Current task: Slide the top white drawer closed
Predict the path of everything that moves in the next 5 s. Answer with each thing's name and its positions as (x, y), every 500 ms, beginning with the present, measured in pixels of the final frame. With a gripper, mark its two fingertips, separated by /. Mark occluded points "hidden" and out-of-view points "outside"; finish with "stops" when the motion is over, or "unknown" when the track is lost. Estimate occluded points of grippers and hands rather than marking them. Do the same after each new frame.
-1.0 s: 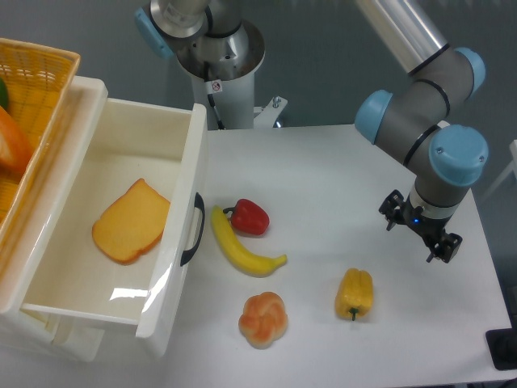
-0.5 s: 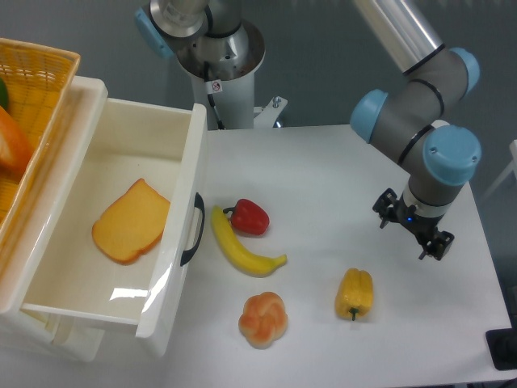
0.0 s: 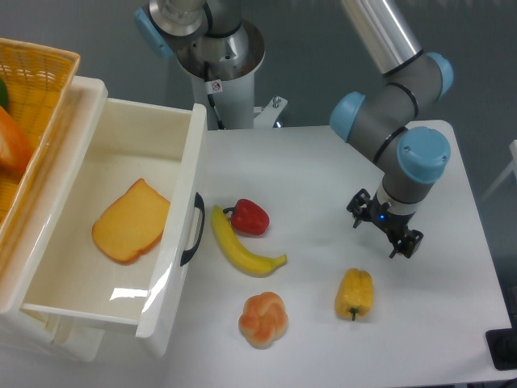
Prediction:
white drawer with black handle: (118, 221) (118, 221) (118, 221) (118, 221) (118, 221) (110, 220) (95, 218) (77, 216) (61, 213) (50, 212) (50, 212)
slice of toast: (131, 222) (131, 222) (131, 222) (131, 222) (131, 222) (123, 220) (105, 217) (87, 214) hidden hidden hidden
gripper: (390, 254)/(357, 226) (349, 256)/(331, 248) (284, 254)/(284, 254) (224, 232)/(224, 232) (210, 232)/(210, 232) (199, 222)/(199, 222) (178, 220)/(178, 220) (153, 218)/(153, 218) (125, 212)/(125, 212) (111, 213)/(111, 213) (230, 235)/(184, 217)

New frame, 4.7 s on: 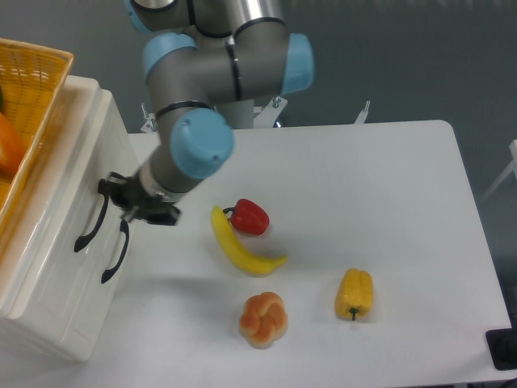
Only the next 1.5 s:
gripper: (122, 214)/(120, 213) (275, 234)/(229, 221) (390, 227)/(343, 218) (434, 239)/(393, 213)

